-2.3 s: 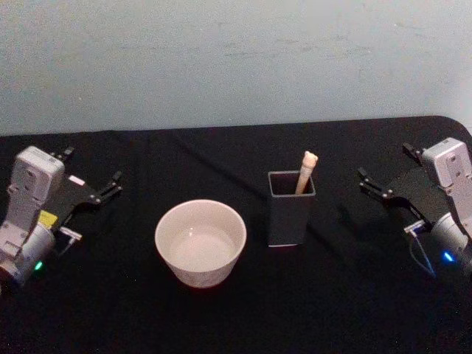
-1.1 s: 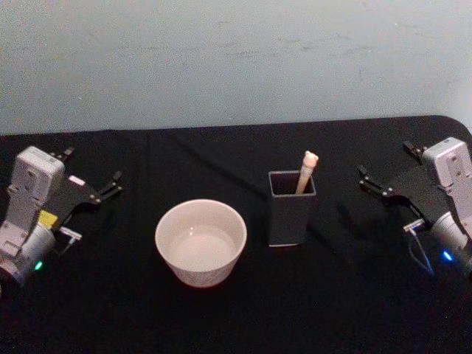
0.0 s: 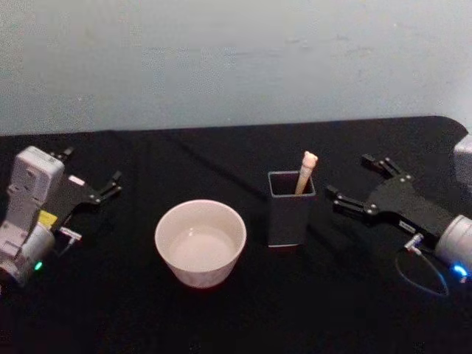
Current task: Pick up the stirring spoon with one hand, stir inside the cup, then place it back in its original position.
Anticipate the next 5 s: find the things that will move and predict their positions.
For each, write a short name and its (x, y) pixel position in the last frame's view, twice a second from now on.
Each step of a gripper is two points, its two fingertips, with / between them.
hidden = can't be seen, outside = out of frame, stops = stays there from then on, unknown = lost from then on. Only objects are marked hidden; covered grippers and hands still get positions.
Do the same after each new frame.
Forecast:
metal spoon with cream bear handle: (298, 193) (298, 193) (298, 193) (298, 193) (298, 193) (298, 193) (300, 193) (301, 193) (308, 164) (310, 123) (279, 124)
robot's right gripper: (331, 189)/(366, 160) (306, 176)/(341, 150) (295, 170)/(329, 148) (293, 170)/(327, 148) (294, 170)/(326, 148) (300, 164)/(319, 152) (307, 161)/(315, 156) (306, 162)/(314, 157) (319, 131)/(327, 127) (333, 76)/(341, 72) (297, 75)/(305, 70)

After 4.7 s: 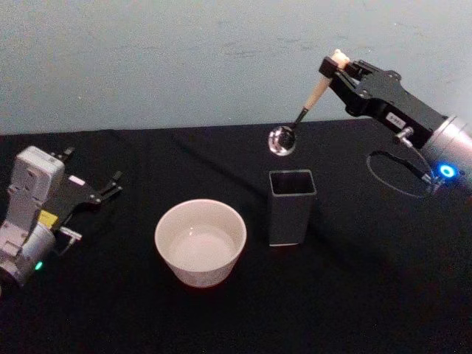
metal spoon with cream bear handle: (308, 105) (260, 137) (235, 182) (229, 205) (211, 210) (194, 215) (193, 208) (213, 195) (216, 224) (199, 233) (204, 229)
robot's right gripper: (329, 63)/(337, 59) (274, 95)/(282, 89) (240, 147)/(247, 139) (228, 175)/(234, 165) (217, 192)/(223, 181) (192, 200)/(198, 189) (179, 175)/(186, 166) (209, 158)/(217, 150) (215, 194)/(221, 185) (193, 206)/(199, 197) (185, 175)/(192, 167)

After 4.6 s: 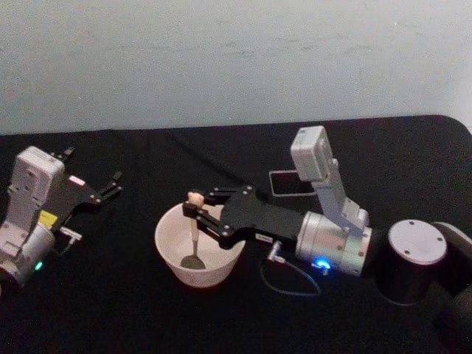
metal spoon with cream bear handle: (194, 234) (206, 228) (219, 221) (232, 215) (223, 208) (214, 201) (206, 194) (217, 212) (221, 220) (212, 211) (204, 203)
robot's right gripper: (189, 205)/(195, 196) (189, 167)/(196, 160) (219, 157)/(226, 149) (231, 180)/(237, 172) (207, 198)/(213, 189) (187, 186)/(193, 178) (201, 159)/(208, 152) (225, 171)/(231, 163) (213, 200)/(219, 191) (184, 199)/(190, 190) (185, 175)/(192, 167)

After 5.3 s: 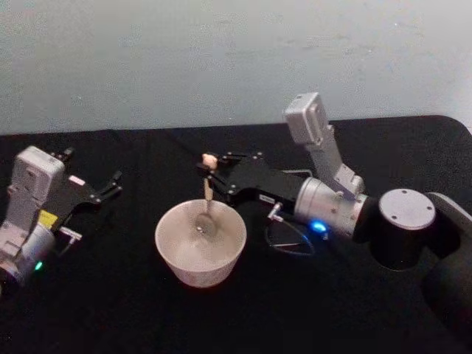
metal spoon with cream bear handle: (208, 198) (224, 211) (223, 207) (217, 198) (228, 175) (281, 131) (311, 131) (304, 159) (294, 182) (295, 190) (296, 192)
robot's right gripper: (202, 166)/(209, 158) (224, 176)/(230, 168) (207, 198)/(213, 189) (200, 178)/(207, 170) (230, 137)/(238, 130) (293, 87)/(301, 83) (332, 89)/(341, 84) (315, 118)/(323, 114) (299, 151)/(306, 146) (299, 159)/(307, 155) (302, 162)/(310, 157)

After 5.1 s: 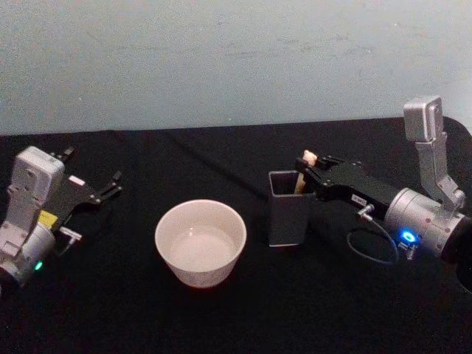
robot's right gripper: (302, 162)/(310, 157) (299, 162)/(311, 155) (291, 166)/(318, 151) (295, 134)/(332, 116) (346, 118)/(394, 103) (346, 170)/(389, 153) stops

